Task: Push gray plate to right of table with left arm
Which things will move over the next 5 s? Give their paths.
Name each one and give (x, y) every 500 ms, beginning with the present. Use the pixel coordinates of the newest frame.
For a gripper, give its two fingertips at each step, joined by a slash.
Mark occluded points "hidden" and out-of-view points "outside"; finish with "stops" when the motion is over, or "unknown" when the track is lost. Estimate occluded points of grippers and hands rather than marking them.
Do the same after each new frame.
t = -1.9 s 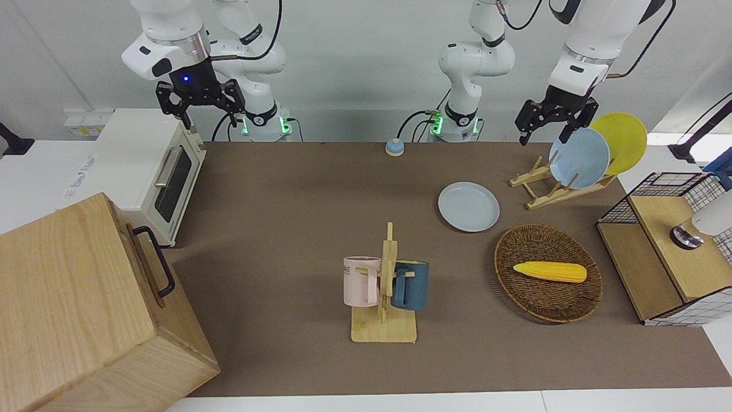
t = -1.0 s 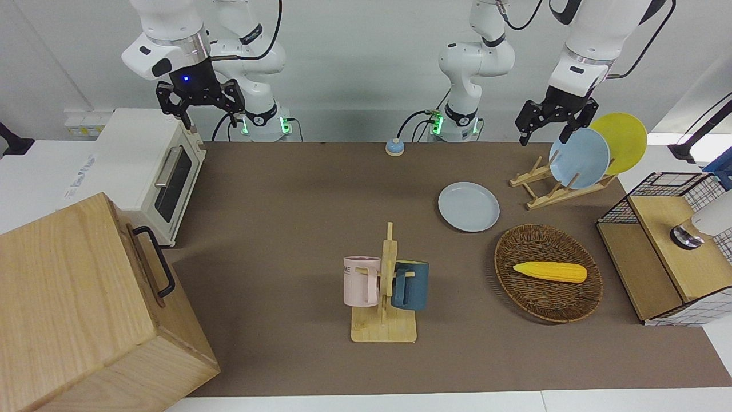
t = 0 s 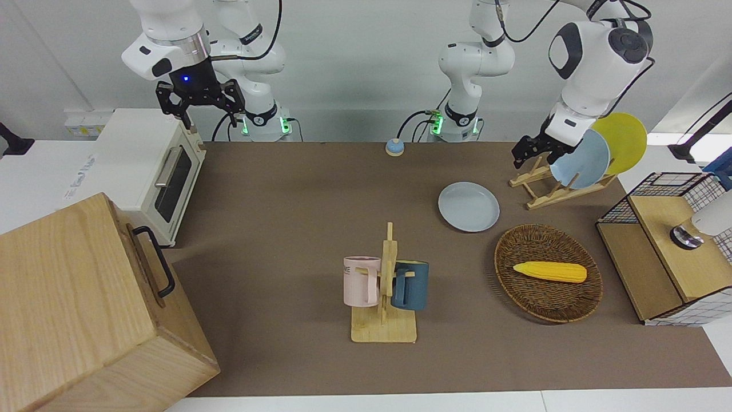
gray plate: (469, 206) (469, 206) (469, 206) (469, 206) (469, 206) (468, 202) (467, 199) (464, 199) (450, 199) (430, 202) (408, 205)
right gripper: (516, 168)/(548, 165) (506, 173)/(535, 170) (495, 177)/(523, 175) (488, 185)/(511, 183) (483, 193)/(493, 191) (486, 194)/(493, 194) (489, 195)/(493, 196) (487, 195)/(490, 196) (474, 196)/(477, 197) (454, 197)/(456, 198) (432, 200)/(435, 201)

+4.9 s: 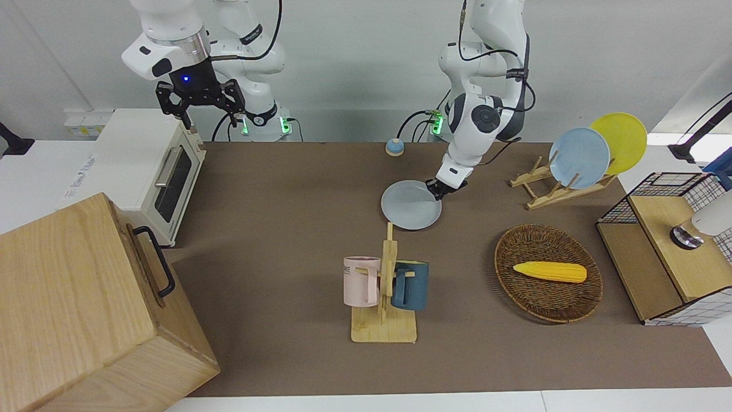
gray plate: (412, 205) (385, 208) (361, 209) (346, 205) (331, 203) (326, 203) stops
right gripper: (436, 199)/(438, 200) (410, 203)/(413, 203) (386, 203)/(389, 203) (370, 198)/(374, 198) (355, 196)/(359, 196) (346, 198)/(357, 198) (362, 192)/(384, 190) (385, 183)/(417, 180) (434, 187)/(467, 184) (474, 187)/(507, 183) (509, 175)/(543, 171)

